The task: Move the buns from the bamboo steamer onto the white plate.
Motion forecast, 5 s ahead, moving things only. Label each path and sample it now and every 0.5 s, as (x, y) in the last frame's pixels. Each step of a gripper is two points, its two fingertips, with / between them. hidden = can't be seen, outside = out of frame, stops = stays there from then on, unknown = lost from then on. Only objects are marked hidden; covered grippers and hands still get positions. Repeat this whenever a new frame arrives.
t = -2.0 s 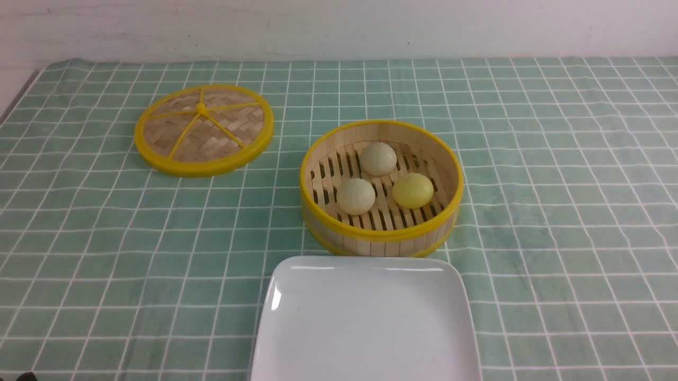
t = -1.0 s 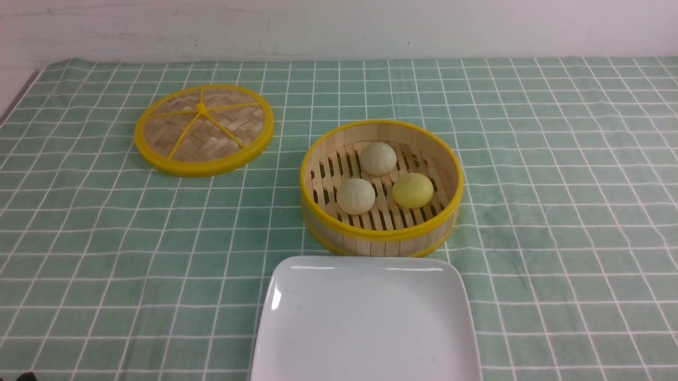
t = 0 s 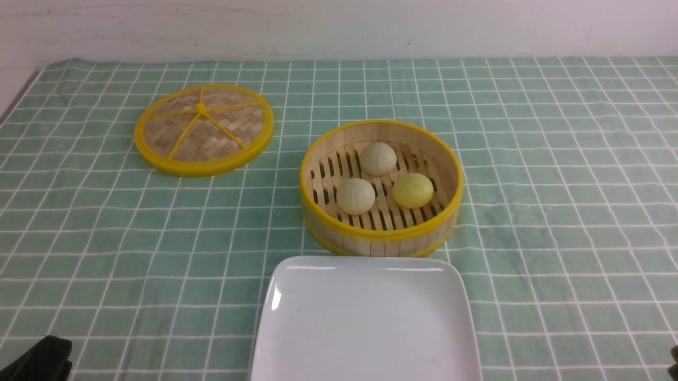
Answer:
yellow bun: (412, 190) (412, 190) (412, 190) (413, 190) (413, 190) (404, 225) (394, 259) (395, 316) (407, 319) stops
robot's left gripper: (58, 364)/(59, 346) (13, 305)/(13, 305) outside outside outside outside/(118, 380) outside/(119, 380) outside/(120, 378) (108, 380)/(120, 377) (118, 343)/(121, 341) (245, 241)/(246, 240)
robot's right gripper: outside/(677, 369) outside (556, 312)/(558, 313) (424, 225)/(433, 222) (405, 186)/(432, 176) (414, 170)/(416, 170) (388, 237)/(390, 235) (378, 314)/(400, 306) (449, 250)/(482, 234) outside outside

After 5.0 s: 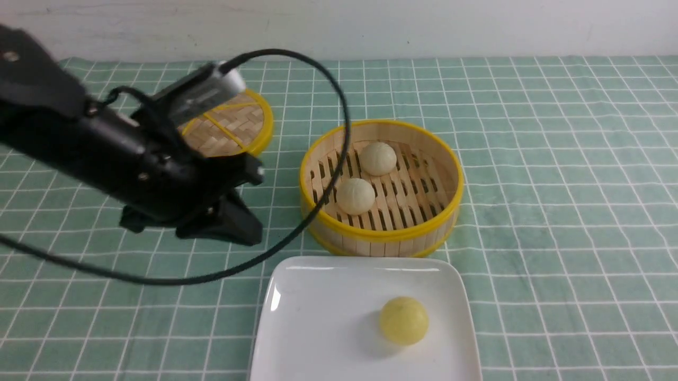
white bun: (356, 196) (356, 196) (350, 229) (339, 283) (331, 328) (332, 331) stops
white bun: (378, 159) (378, 159) (378, 159) (378, 159) (378, 159) (378, 159) (378, 159) (378, 159) (375, 155) (325, 125) (270, 191)
robot's left gripper: (245, 241)/(246, 240) (342, 171)/(372, 174) (351, 192)/(357, 193) (314, 88)/(317, 88) (332, 318)/(337, 319) (329, 274)/(371, 286) (350, 140)/(350, 140) (373, 147)/(402, 147) (377, 164)/(384, 165) (323, 24)/(326, 25) (252, 303)/(255, 303)

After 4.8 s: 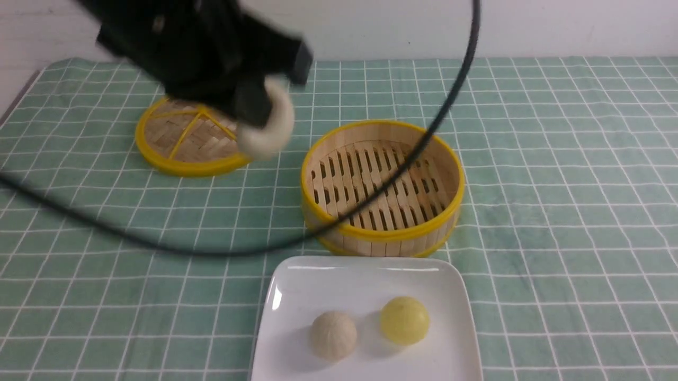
white bun: (264, 120) (279, 297) (293, 376) stops
robot's left gripper: (257, 111)/(260, 111) (267, 379)/(271, 379) (272, 365)/(298, 365) (272, 325)/(319, 325) (279, 325)/(300, 326) (283, 325)/(285, 325) (275, 322)/(277, 322) (270, 330)/(272, 330) (239, 296)/(239, 296) outside (90, 323)/(90, 323)

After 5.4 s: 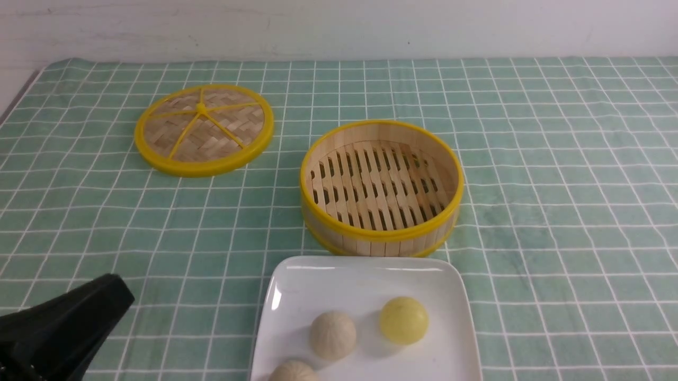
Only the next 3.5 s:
robot's left gripper: (120, 288)/(122, 288) (128, 353)/(130, 354) (49, 346)/(54, 346) outside stops

